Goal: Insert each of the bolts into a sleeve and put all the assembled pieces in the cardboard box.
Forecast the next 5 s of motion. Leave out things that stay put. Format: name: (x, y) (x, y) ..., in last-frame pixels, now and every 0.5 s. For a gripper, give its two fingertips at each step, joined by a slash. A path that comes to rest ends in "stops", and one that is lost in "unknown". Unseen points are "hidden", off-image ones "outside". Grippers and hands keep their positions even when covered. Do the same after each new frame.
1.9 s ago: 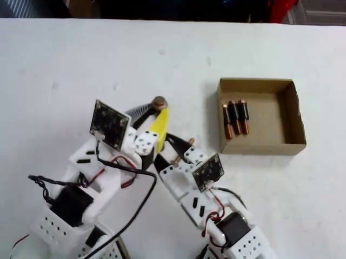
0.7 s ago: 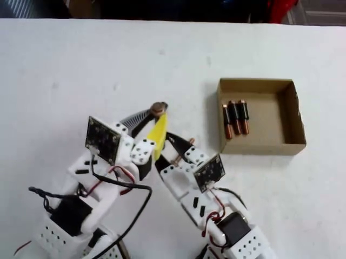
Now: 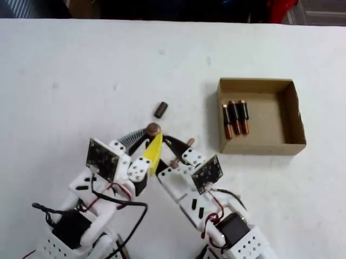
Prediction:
copper bolt: (155, 133) (154, 136) (159, 140) (162, 142) (163, 142) (165, 141) (169, 139) (169, 139) (169, 139) (171, 141) (208, 134)
black sleeve: (155, 140) (154, 141) (159, 144) (162, 144) (163, 145) (165, 145) (170, 143) (170, 143) (170, 143) (171, 145) (208, 137)
left gripper: (149, 129)/(162, 134) (147, 132)/(159, 136) (145, 129)/(168, 139) (124, 129)/(143, 137) (99, 131)/(109, 135) (79, 135)/(82, 136) (78, 148)/(82, 149) (84, 147)/(89, 146) (89, 156)/(94, 156) (91, 163)/(95, 163) (92, 166)/(96, 166)
right gripper: (148, 143)/(161, 135) (147, 144)/(159, 137) (150, 141)/(163, 133) (152, 141)/(165, 133) (154, 141)/(167, 134) (157, 141)/(169, 134) (161, 139)/(174, 132) (161, 139)/(174, 132) (161, 139)/(174, 132) (163, 140)/(176, 133) (199, 132)/(214, 128)

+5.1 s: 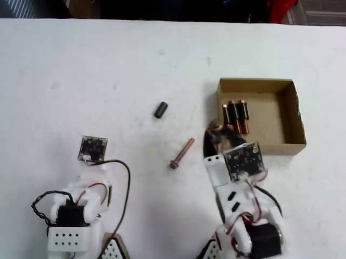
copper bolt: (215, 132) hidden hidden (254, 114) (251, 113) stops
black sleeve: (216, 136) hidden hidden (254, 108) (251, 108) stops
right gripper: (207, 131)/(222, 127) (237, 107)/(250, 104) (247, 105)/(259, 104) (249, 108)/(260, 108) (246, 109)/(257, 110) (247, 102)/(261, 104) (251, 85)/(266, 87) (226, 87)/(242, 87) (184, 102)/(199, 103) (161, 109)/(177, 111) (156, 109)/(171, 113)

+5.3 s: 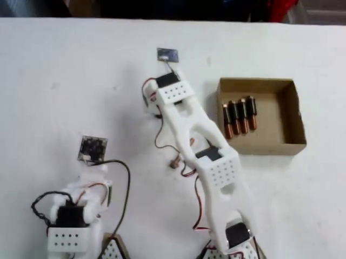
black sleeve: (161, 110) (163, 112) (165, 119) hidden hidden hidden hidden hidden hidden hidden hidden
right gripper: (155, 110)/(169, 113) (158, 110)/(168, 114) (160, 119)/(170, 120) (175, 102)/(186, 99) (198, 128)/(209, 124) (212, 155)/(223, 152) (212, 160)/(222, 155) (211, 158)/(221, 154) (210, 157)/(221, 153) (211, 156)/(221, 152) (213, 142)/(224, 138)

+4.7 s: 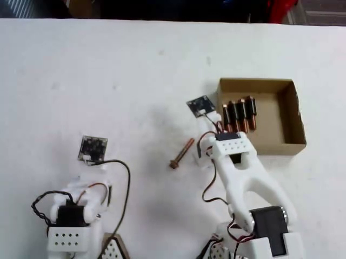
black sleeve: hidden hidden hidden hidden (231, 143) (232, 139) (233, 135) (234, 131) (234, 128) stops
left gripper: (92, 167)/(96, 167) (91, 163)/(95, 163) (90, 164)/(94, 165) (89, 164)/(93, 167) (88, 163)/(92, 167) (86, 157)/(91, 161) (84, 151)/(89, 154) (114, 151)/(122, 158) (148, 149)/(158, 160) (168, 147)/(181, 158) (175, 149)/(189, 160)
right gripper: (211, 156)/(222, 152) (214, 133)/(225, 129) (217, 136)/(229, 133) (220, 140)/(233, 137) (222, 142)/(237, 139) (224, 137)/(238, 135) (225, 132)/(240, 132) (225, 128)/(240, 128) (226, 126)/(241, 126) stops

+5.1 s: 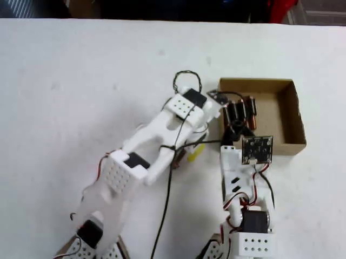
copper bolt: (182, 154) hidden hidden hidden hidden (115, 142) (100, 138) (106, 139) (112, 139) (115, 143) (115, 143)
left gripper: (175, 149)/(189, 160) (169, 142)/(176, 148) (162, 144)/(168, 150) (150, 146)/(155, 152) (131, 146)/(135, 152) (109, 140)/(111, 147) (94, 135)/(95, 142) (101, 135)/(101, 142) (109, 135)/(108, 142) (113, 131)/(112, 139) (117, 113)/(119, 121)

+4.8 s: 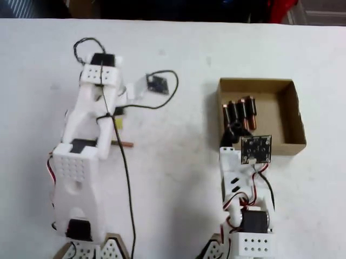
left gripper: (116, 119)/(116, 128) (118, 103)/(124, 110) (108, 129)/(115, 135) (102, 133)/(112, 138) (97, 137)/(109, 141) (96, 141)/(109, 145) (102, 145)/(115, 152) (96, 133)/(110, 138) (96, 130)/(110, 135) (97, 131)/(111, 135) (99, 138)/(111, 142)

